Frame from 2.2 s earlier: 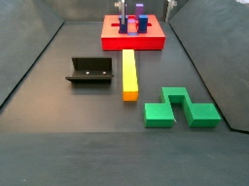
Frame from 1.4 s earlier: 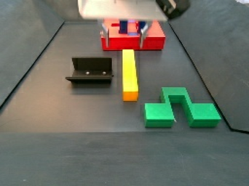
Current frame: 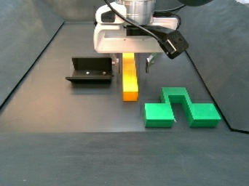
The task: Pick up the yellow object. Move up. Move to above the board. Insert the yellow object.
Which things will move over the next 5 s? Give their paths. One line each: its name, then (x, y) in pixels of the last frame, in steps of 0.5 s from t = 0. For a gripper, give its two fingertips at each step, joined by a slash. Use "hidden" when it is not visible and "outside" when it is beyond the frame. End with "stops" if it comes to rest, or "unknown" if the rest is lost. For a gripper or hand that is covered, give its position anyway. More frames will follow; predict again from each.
long yellow bar: (130, 73) (132, 72) (134, 72) (134, 70) (134, 71) (134, 60) (140, 23) hidden hidden hidden hidden
gripper: (118, 71)/(145, 71) (119, 74)/(146, 74) (128, 74)/(139, 74) (127, 72)/(139, 72) (126, 73)/(138, 73) (127, 62)/(140, 61) (128, 22)/(144, 22) outside outside outside outside

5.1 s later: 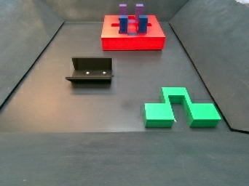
long yellow bar: hidden hidden (131, 1) (131, 3) (131, 6) (132, 6) (133, 7) (132, 9) (131, 12) (132, 15) (132, 18)
gripper: outside outside outside (124, 6)/(134, 6) (124, 8)/(134, 8) (128, 8)/(137, 8) (127, 8)/(137, 8) (126, 10)/(135, 9) (125, 12)/(134, 12) (127, 17)/(136, 17) (127, 21)/(136, 20)

